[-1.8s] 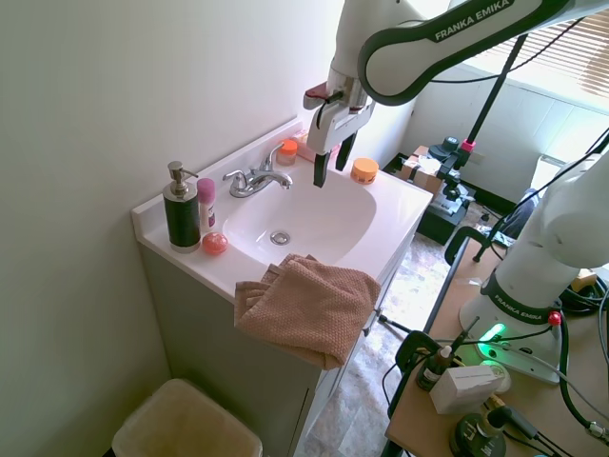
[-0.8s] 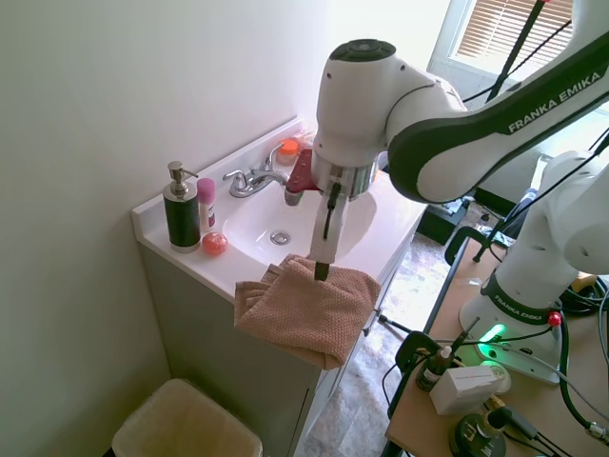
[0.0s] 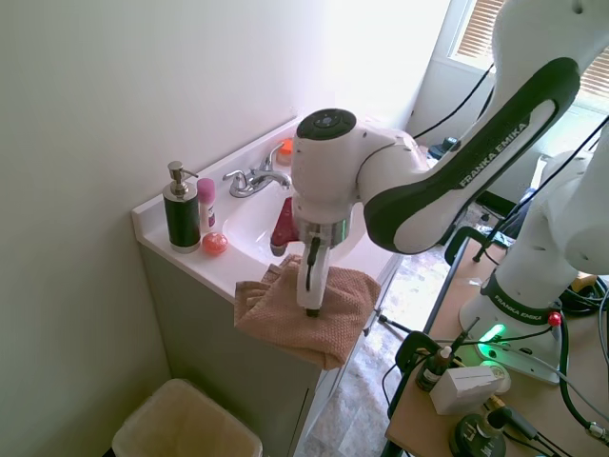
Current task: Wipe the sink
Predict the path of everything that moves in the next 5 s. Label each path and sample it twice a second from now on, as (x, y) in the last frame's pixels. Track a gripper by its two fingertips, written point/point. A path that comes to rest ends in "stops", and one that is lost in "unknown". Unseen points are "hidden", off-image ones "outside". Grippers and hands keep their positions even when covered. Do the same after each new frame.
pinkish-brown textured towel: (307, 308) (307, 308) (308, 306) (308, 298) (301, 280) (304, 264) (323, 248) (336, 232) (336, 224) (330, 218) (320, 218)
gripper: (323, 277)/(315, 314) (321, 279)/(313, 315) (320, 285)/(313, 314) (318, 290)/(315, 303) (308, 276)/(305, 282) (306, 255)/(302, 260) (325, 247)/(321, 252) (341, 226)/(338, 231) (339, 213)/(336, 218) (331, 208)/(328, 213) (319, 205)/(316, 210)

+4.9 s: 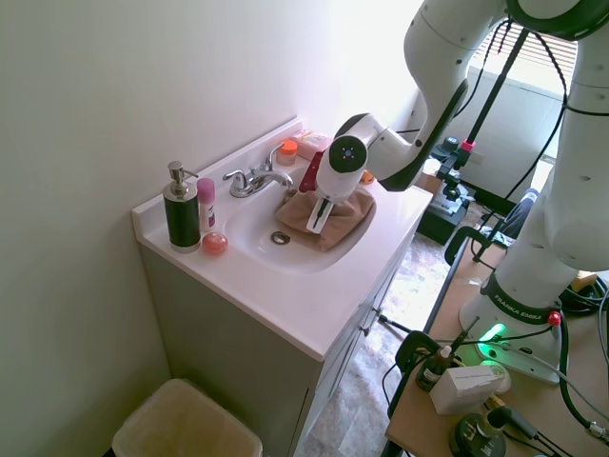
pinkish-brown textured towel: (324, 217) (312, 219) (296, 231) (288, 242) (287, 245) (286, 249) (291, 254) (301, 262) (306, 273) (309, 279) (312, 283)
gripper: (321, 206)/(319, 210) (308, 207)/(305, 211) (289, 221)/(286, 226) (284, 235)/(281, 240) (284, 244)/(280, 248) (285, 251)/(280, 254) (290, 246)/(286, 249) (309, 252)/(306, 257) (314, 262)/(312, 268) (314, 272)/(312, 278) (320, 259)/(317, 265)

